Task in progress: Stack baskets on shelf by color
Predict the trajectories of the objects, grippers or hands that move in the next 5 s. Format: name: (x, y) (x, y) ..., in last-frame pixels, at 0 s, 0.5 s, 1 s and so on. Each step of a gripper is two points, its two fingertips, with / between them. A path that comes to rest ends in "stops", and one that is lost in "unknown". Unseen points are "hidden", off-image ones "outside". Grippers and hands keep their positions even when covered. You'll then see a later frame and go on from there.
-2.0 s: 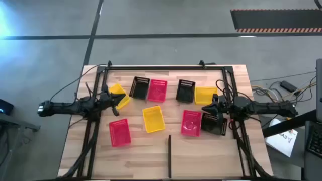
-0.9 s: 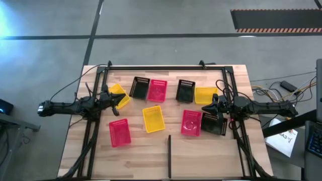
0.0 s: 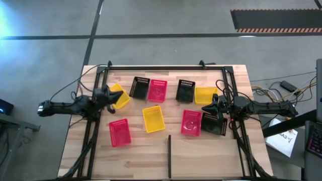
yellow plastic basket: (153, 119) (153, 119) (153, 119) (153, 119) (153, 119) (153, 119) (156, 119) (176, 122) (191, 128) (192, 142) (188, 144)
robot's left gripper: (125, 92)/(125, 92) (135, 93)/(135, 93) (154, 115)/(154, 115) (163, 126)/(163, 128) (156, 124)/(158, 128) (155, 131)/(157, 135) (155, 132)/(155, 132) (173, 126)/(173, 126) (197, 141)/(197, 141) (195, 155)/(195, 155) (191, 158)/(191, 158)

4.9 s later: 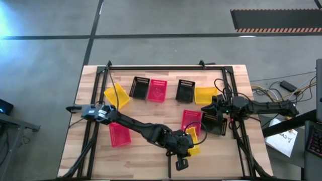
yellow plastic basket: (188, 142) (189, 149) (187, 152) (185, 159) (184, 162) (184, 162) (184, 162) (184, 160) (184, 157) stops
robot's left gripper: (190, 156)/(190, 156) (190, 163)/(190, 163) (185, 164)/(185, 164) (186, 169)/(186, 172) (189, 161)/(190, 166) (188, 147)/(187, 152) (183, 143)/(182, 147) (182, 145)/(182, 146) (179, 143)/(179, 143) (177, 142)/(177, 142) (179, 137)/(180, 141)

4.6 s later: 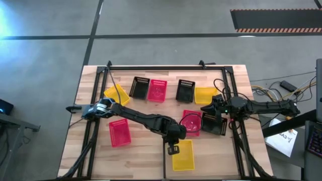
pink plastic basket: (157, 91) (157, 91) (157, 91) (157, 91) (157, 91) (157, 90) (171, 93) (179, 98) (181, 97) (188, 104) (205, 137)
robot's left gripper: (177, 142)/(177, 142) (181, 135)/(182, 139) (164, 109)/(167, 113) (159, 99)/(160, 102) (156, 99)/(157, 102) (159, 100)/(159, 100) (167, 103)/(167, 103) (173, 108)/(173, 108) (174, 108)/(174, 108) (176, 102)/(175, 109) (169, 93)/(169, 101)
robot's right gripper: (200, 110)/(200, 110) (200, 109)/(200, 109) (203, 107)/(203, 107) (202, 101)/(202, 101) (201, 93)/(201, 93) (194, 94)/(194, 93) (195, 88)/(198, 87) (182, 86)/(186, 83) (181, 86)/(182, 85) (189, 87)/(189, 87) (203, 122)/(203, 122)

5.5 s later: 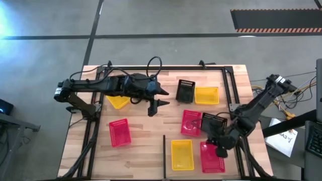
black plastic basket: (186, 91) (186, 91) (186, 91) (186, 91) (186, 91) (186, 91) (186, 91) (186, 91) (186, 91) (183, 90) (198, 89)
robot's left gripper: (169, 94)/(169, 102) (169, 95)/(170, 102) (169, 95)/(170, 102) (169, 95)/(170, 102) (169, 95)/(170, 102) (169, 96)/(170, 103) (169, 97)/(170, 104) (159, 105)/(161, 111) (165, 109)/(167, 114) (167, 106)/(169, 111) (163, 100)/(165, 105)
robot's right gripper: (206, 143)/(206, 143) (203, 145)/(203, 144) (203, 144)/(203, 142) (203, 143)/(203, 142) (202, 142)/(202, 141) (206, 144)/(205, 139) (205, 113)/(207, 109) (193, 87)/(195, 84) (188, 83)/(190, 80) (188, 82)/(188, 81) (202, 79)/(202, 79)

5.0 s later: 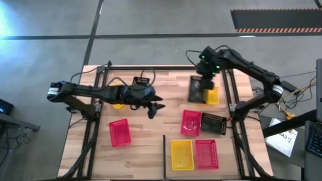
black plastic basket: (198, 89) (214, 128) (225, 147) (226, 151) stops
robot's left gripper: (163, 100)/(165, 105) (159, 95)/(160, 102) (159, 99)/(160, 106) (160, 99)/(160, 105) (160, 98)/(161, 105) (160, 98)/(161, 105) (157, 100)/(158, 107) (120, 96)/(125, 100) (107, 88)/(113, 90) (109, 86)/(114, 89) (109, 93)/(110, 94)
robot's right gripper: (202, 79)/(202, 79) (213, 117)/(213, 117) (224, 132)/(224, 132) (224, 136)/(224, 136) (223, 138)/(223, 138) (225, 142)/(224, 139) (221, 142)/(221, 141) (215, 133)/(215, 133) (198, 106)/(198, 105) (199, 98)/(200, 95) (201, 92)/(202, 90)

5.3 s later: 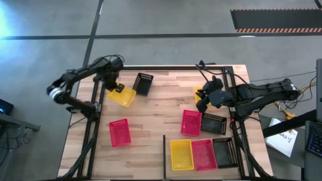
yellow plastic basket: (121, 95) (141, 84) (150, 83) (159, 82) (168, 83) (180, 88) (183, 121) (182, 148) (182, 152) stops
robot's left gripper: (111, 91)/(111, 91) (132, 85)/(132, 85) (148, 84)/(148, 84) (151, 83)/(151, 83) (157, 84)/(160, 86) (158, 80)/(162, 83) (147, 83)/(151, 88) (145, 87)/(148, 93) (145, 90)/(148, 96) stops
robot's right gripper: (196, 92)/(197, 91) (177, 85)/(181, 81) (164, 82)/(170, 77) (172, 78)/(173, 77) (178, 72)/(178, 72) (188, 74)/(188, 74) (182, 110)/(182, 110) (175, 137)/(175, 137) (176, 139)/(176, 139) (175, 140)/(175, 139) (174, 141)/(174, 138)

